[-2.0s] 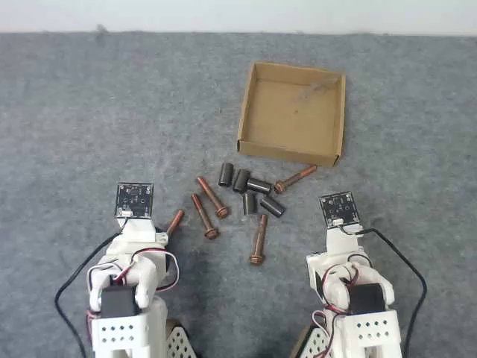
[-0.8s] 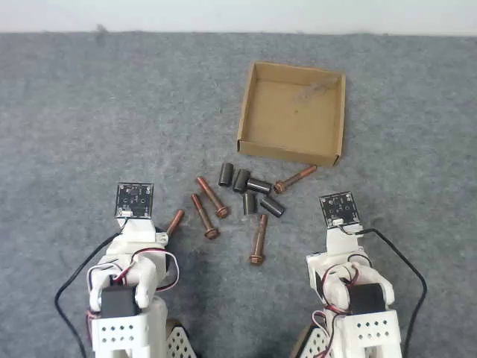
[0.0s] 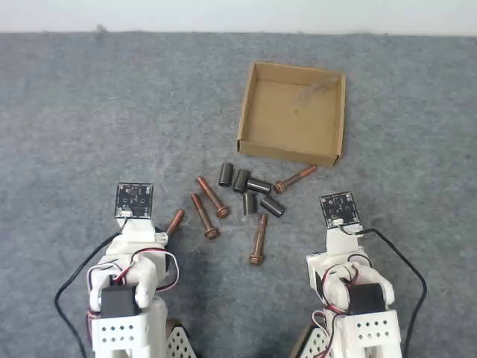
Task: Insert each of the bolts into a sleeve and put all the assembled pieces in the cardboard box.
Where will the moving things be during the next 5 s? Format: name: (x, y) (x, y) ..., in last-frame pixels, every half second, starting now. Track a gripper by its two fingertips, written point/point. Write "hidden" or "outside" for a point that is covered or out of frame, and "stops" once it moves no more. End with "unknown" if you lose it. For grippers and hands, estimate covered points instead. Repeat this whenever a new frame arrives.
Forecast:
cardboard box: (292, 113) (292, 113) (292, 113) (292, 113) (292, 113) (292, 113) (293, 113) (284, 113) (244, 89) (249, 108) (254, 128)
copper bolt: (295, 179) (295, 179) (295, 179) (295, 179) (295, 179) (295, 179) (295, 179) (295, 179) (295, 179) (304, 188) (314, 196)
black metal sleeve: (226, 175) (226, 175) (226, 175) (226, 175) (226, 175) (226, 175) (226, 175) (226, 175) (226, 175) (226, 182) (225, 189)
black metal sleeve: (241, 181) (241, 181) (241, 181) (241, 181) (241, 181) (241, 181) (241, 181) (241, 181) (241, 181) (240, 186) (239, 191)
left gripper: (142, 228)/(147, 228) (136, 196)/(142, 196) (134, 163)/(139, 163) (168, 134)/(186, 135) (212, 126)/(238, 129) (237, 128)/(255, 131) (240, 131)/(247, 131) (233, 130)/(238, 131) (195, 115)/(201, 113) (198, 131)/(204, 131) (201, 148)/(207, 148)

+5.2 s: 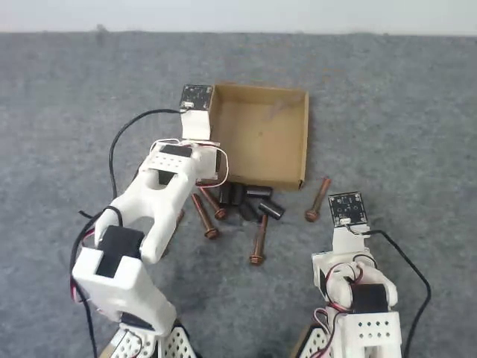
left gripper: (202, 154)/(208, 155) (196, 154)/(208, 154) (183, 152)/(205, 153) (151, 175)/(171, 172) (120, 198)/(138, 191) (95, 216)/(111, 207) (95, 216)/(111, 207) (97, 216)/(113, 206) stops
right gripper: (335, 252)/(340, 251) (335, 252)/(340, 251) (336, 252)/(341, 251) (348, 229)/(355, 229) (361, 207)/(368, 208) (365, 193)/(375, 194) (339, 212)/(350, 212) (314, 212)/(327, 208) (289, 213)/(304, 204) (264, 213)/(281, 200) (262, 209)/(280, 196)

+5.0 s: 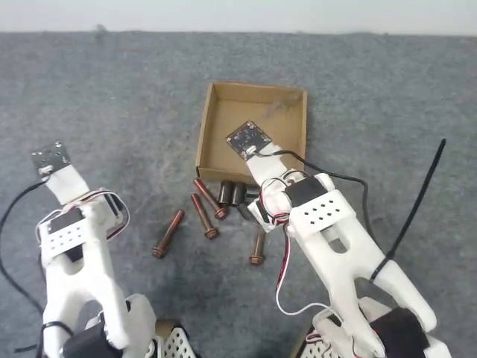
right gripper: (262, 209)/(280, 196) (262, 219)/(280, 205) (262, 220)/(280, 205) (259, 217)/(278, 202) (257, 214)/(276, 200) (256, 214)/(274, 199) (255, 213)/(273, 199) (255, 215)/(271, 201) (256, 216)/(270, 205) (258, 215)/(271, 205) (264, 214)/(277, 205)

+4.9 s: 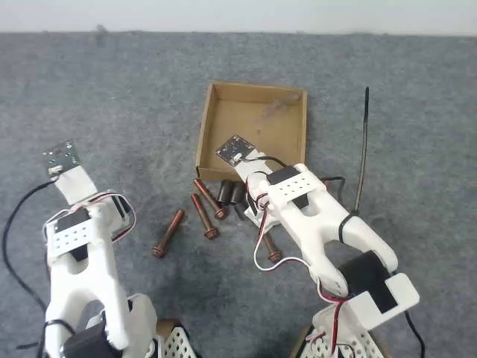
copper bolt: (168, 233) (168, 233) (168, 233) (168, 233) hidden hidden (151, 217) (146, 212) (146, 209) (145, 203) (144, 195)
left gripper: (105, 215)/(122, 207) (105, 215)/(122, 207) (105, 215)/(122, 207) (121, 214)/(139, 210) (158, 232)/(177, 238) (151, 232)/(169, 237) (139, 225)/(157, 226) (135, 216)/(152, 212) (133, 211)/(150, 205) (130, 207)/(145, 202) (128, 203)/(138, 199)
right gripper: (261, 215)/(274, 205) (278, 213)/(292, 205) (296, 211)/(310, 205) (300, 213)/(314, 207) (305, 210)/(319, 204) stops

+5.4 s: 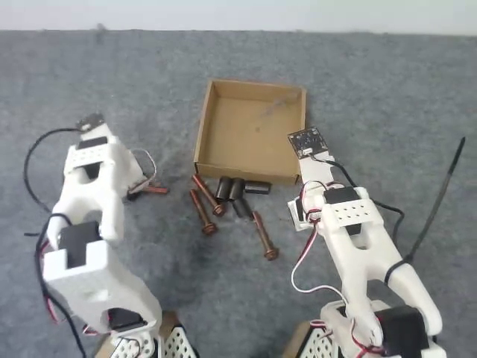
copper bolt: (143, 189) (148, 178) (149, 175) (149, 175) (149, 175) (148, 176) (148, 181) (164, 191) (170, 194) (173, 193) (175, 192)
left gripper: (125, 200)/(133, 198) (139, 189)/(147, 187) (138, 178)/(152, 171) (130, 179)/(143, 168) (134, 178)/(145, 163) (132, 178)/(142, 165) (138, 176)/(146, 170) (157, 180)/(167, 178) (164, 181)/(174, 180) (167, 181)/(176, 180) (168, 179)/(178, 178)

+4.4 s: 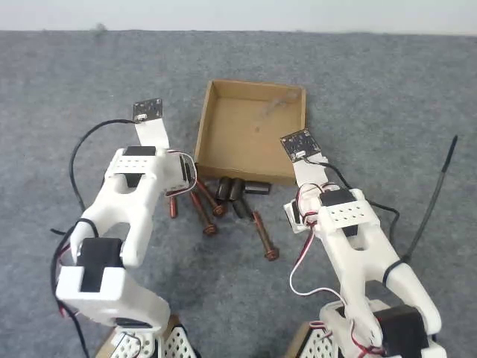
black metal sleeve: hidden hidden hidden hidden (297, 151) (296, 127) (290, 119) (291, 124) (291, 141) (282, 165) (276, 179)
left gripper: (166, 182)/(176, 181) (168, 179)/(178, 177) (165, 181)/(178, 179) (162, 185)/(177, 183) (160, 189)/(177, 187) stops
right gripper: (300, 213)/(315, 207) (300, 213)/(315, 207) (300, 213)/(315, 207) (295, 185)/(310, 179) (290, 153)/(306, 148) (288, 127)/(304, 122) (282, 119)/(298, 115) (284, 125)/(299, 120) (283, 142)/(299, 138) (274, 166)/(290, 161) (269, 180)/(284, 175)

